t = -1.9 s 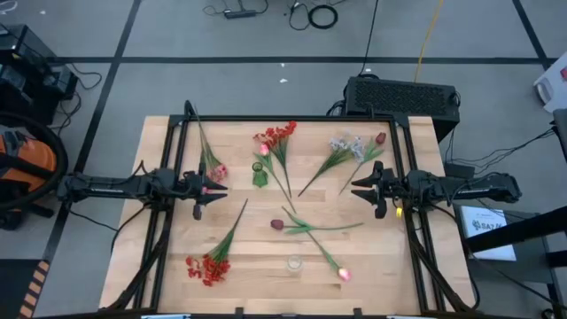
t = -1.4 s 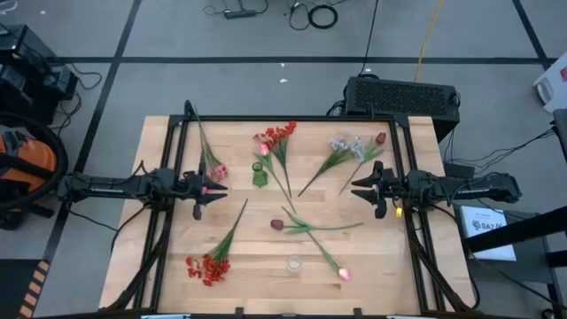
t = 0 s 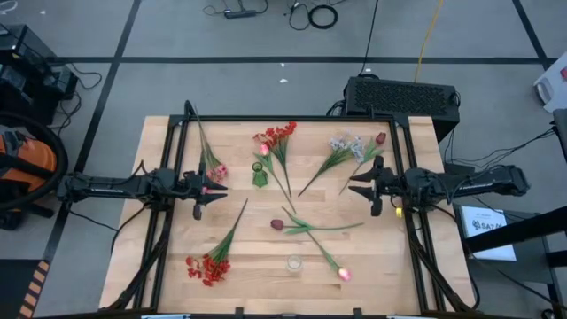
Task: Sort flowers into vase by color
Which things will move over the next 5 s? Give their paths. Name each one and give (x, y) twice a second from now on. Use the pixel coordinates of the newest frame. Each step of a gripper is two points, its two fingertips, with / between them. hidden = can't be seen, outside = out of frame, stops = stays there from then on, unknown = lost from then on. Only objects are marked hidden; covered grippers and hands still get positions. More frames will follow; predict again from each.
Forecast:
robot's right gripper: (348, 187)/(348, 179) (322, 183)/(324, 175) (302, 202)/(302, 194) (302, 218)/(301, 210) (306, 223)/(305, 216) (312, 221)/(312, 214) (313, 231)/(313, 223) (315, 231)/(315, 224) (313, 228)/(314, 220) (313, 227)/(314, 222) (313, 223)/(313, 223)

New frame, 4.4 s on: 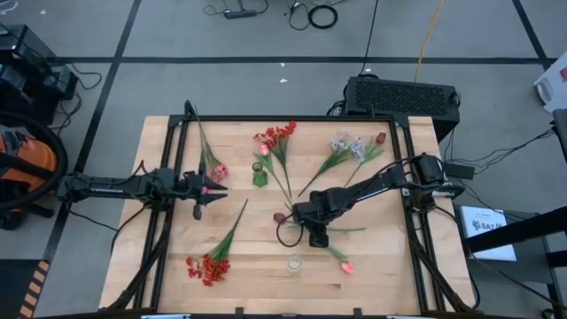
purple tulip: (311, 227) (310, 219) (314, 209) (336, 200) (336, 220) (320, 241) (302, 251) (293, 258) (286, 255) (273, 244) (272, 248)
robot's right gripper: (314, 228)/(314, 221) (313, 224)/(313, 224) (315, 210)/(315, 210) (335, 200)/(335, 199) (327, 232)/(327, 232) (314, 249)/(313, 248) (298, 260)/(298, 259) (291, 265)/(291, 265) (287, 259)/(287, 256) (290, 262)/(287, 250) (311, 240)/(308, 225)

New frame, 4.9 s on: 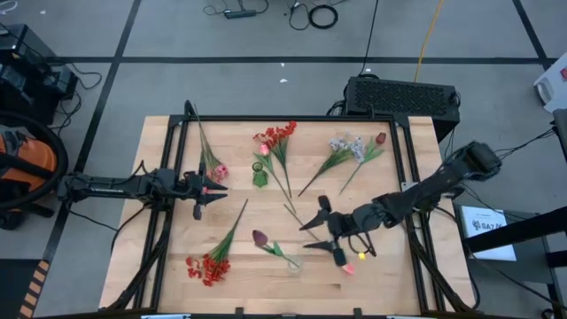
robot's left gripper: (228, 190)/(227, 196) (228, 190)/(227, 196) (228, 190)/(227, 196) (228, 190)/(227, 196) (228, 190)/(227, 195) (228, 187)/(227, 191) (227, 181)/(227, 185) (227, 180)/(227, 184) (227, 180)/(228, 190) (227, 178)/(226, 188) (223, 169)/(225, 181)
robot's right gripper: (304, 245)/(301, 230) (324, 224)/(324, 213) (343, 210)/(348, 207) (349, 207)/(355, 207) (348, 202)/(354, 202) (348, 202)/(354, 202) (348, 203)/(353, 203) (348, 204)/(353, 203) (347, 204)/(353, 204) (347, 204)/(353, 203) (356, 208)/(362, 206)

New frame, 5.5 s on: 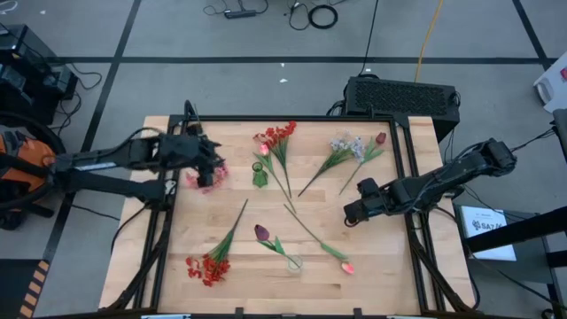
pink flower bunch: (206, 164) (206, 164) (206, 164) (206, 164) (206, 164) (206, 163) (216, 153) (228, 112) (231, 107) (233, 113) (233, 114)
robot's left gripper: (220, 145)/(222, 159) (210, 143)/(200, 152) (207, 154)/(198, 162) (209, 153)/(199, 159) (212, 155)/(203, 161) (210, 160)/(203, 164) (214, 154)/(214, 154) (221, 109)/(221, 109) (223, 93)/(223, 93) (235, 116)/(235, 117) (239, 118)/(239, 119)
robot's right gripper: (357, 209)/(362, 207) (352, 208)/(357, 205) (350, 207)/(355, 205) (350, 207)/(356, 204) (350, 205)/(355, 202) (348, 203)/(353, 201) (346, 203)/(351, 201) (345, 203)/(351, 201) (343, 204)/(348, 201) stops

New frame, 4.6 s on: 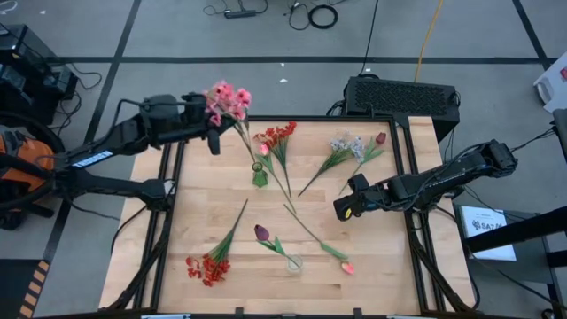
pink flower bunch: (233, 114) (233, 113) (242, 127) (247, 137) (247, 139) (252, 128) stops
robot's left gripper: (238, 117)/(238, 117) (239, 119)/(239, 119) (246, 131)/(246, 131) (249, 141)/(250, 143) (247, 140)/(251, 144) (236, 142)/(241, 150) (199, 141)/(207, 149) (198, 152)/(204, 160) (216, 163)/(219, 173) stops
robot's right gripper: (339, 204)/(344, 202) (339, 204)/(344, 202) (339, 204)/(344, 202) (337, 204)/(342, 203) (336, 204)/(341, 203) (336, 204)/(341, 203) (335, 201)/(340, 200) (334, 193)/(339, 193) (341, 169)/(346, 170) (365, 157)/(366, 157) (378, 147)/(378, 147)

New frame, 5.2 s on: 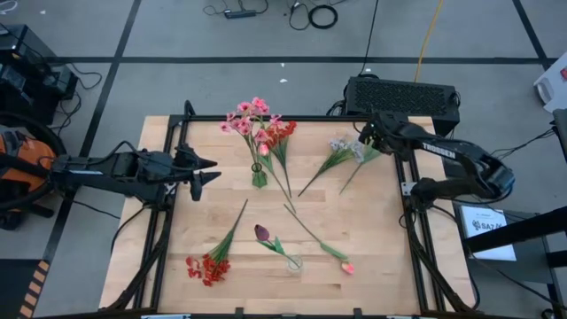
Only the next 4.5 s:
dark red tulip: (366, 159) (369, 158) (371, 158) (371, 156) (361, 154) (345, 172) (332, 210) (312, 238) (300, 246) (294, 251)
robot's right gripper: (377, 147)/(379, 147) (371, 148)/(376, 150) (372, 152)/(374, 153) (368, 139)/(368, 139) (353, 137)/(353, 136) (344, 161)/(344, 161) (328, 204)/(328, 204) (309, 236)/(309, 236) (297, 243)/(297, 243) (291, 247)/(291, 247)

